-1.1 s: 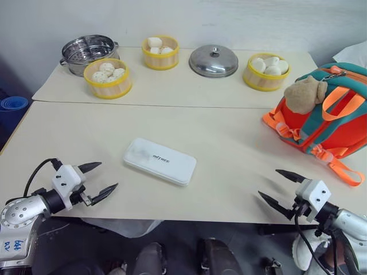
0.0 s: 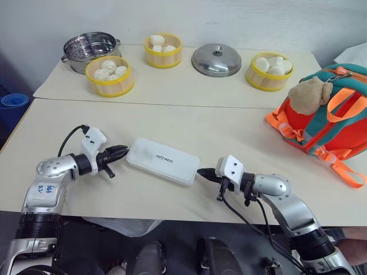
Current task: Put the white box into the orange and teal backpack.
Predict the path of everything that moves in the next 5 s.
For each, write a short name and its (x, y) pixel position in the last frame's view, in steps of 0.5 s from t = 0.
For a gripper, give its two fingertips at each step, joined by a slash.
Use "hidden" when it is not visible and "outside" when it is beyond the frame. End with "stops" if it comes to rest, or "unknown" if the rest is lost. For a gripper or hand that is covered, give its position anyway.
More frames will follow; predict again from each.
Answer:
white box: (163, 161) (183, 167) (192, 168) (193, 168) (196, 167) (198, 161) (200, 168) (184, 168) (157, 153) (131, 138) (158, 124)
orange and teal backpack: (331, 113) (331, 113) (330, 112) (331, 113) (334, 116) (333, 116) (331, 113) (313, 118) (286, 128) (259, 138) (257, 143)
beige plush zipper charm: (309, 96) (307, 95) (306, 95) (308, 96) (312, 97) (312, 97) (308, 96) (287, 105) (255, 121) (224, 138) (225, 150)
left gripper: (128, 147)/(130, 150) (139, 163)/(141, 168) (141, 168)/(148, 169) (157, 168)/(165, 161) (180, 167)/(186, 160) (185, 163)/(189, 160) (184, 170)/(186, 173) (168, 168)/(170, 175) (144, 155)/(146, 160) (120, 142)/(123, 145) (145, 130)/(147, 135)
right gripper: (197, 170)/(197, 172) (228, 168)/(228, 170) (245, 169)/(245, 171) (237, 170)/(237, 172) (232, 170)/(232, 172) (242, 174)/(241, 179) (310, 164)/(289, 170) (327, 154)/(297, 162) (293, 154)/(269, 165) (259, 155)/(241, 169) (257, 158)/(241, 173)

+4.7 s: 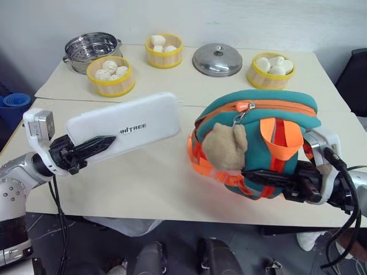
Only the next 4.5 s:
white box: (124, 127) (181, 123) (211, 108) hidden hidden hidden hidden hidden hidden hidden
orange and teal backpack: (256, 142) (257, 143) (264, 135) (265, 138) (263, 137) (261, 135) (259, 133) stops
beige plush zipper charm: (225, 146) (225, 152) (224, 136) (223, 142) (226, 142) (222, 135) (212, 122) (189, 123) (178, 137) (186, 146)
left gripper: (113, 135)/(116, 137) (166, 127)/(167, 133) (193, 108)/(193, 115) (248, 124)/(247, 132) (205, 116)/(204, 139) (195, 113)/(195, 140) (197, 108)/(202, 124) (184, 113)/(188, 123) (170, 127)/(175, 140) (154, 135)/(162, 157)
right gripper: (257, 158)/(241, 173) (257, 158)/(241, 174) (252, 155)/(236, 170) (251, 156)/(234, 171) (252, 154)/(237, 167) (251, 150)/(236, 162) (248, 149)/(233, 160) (249, 146)/(235, 157) (259, 142)/(244, 152) (274, 148)/(252, 161)

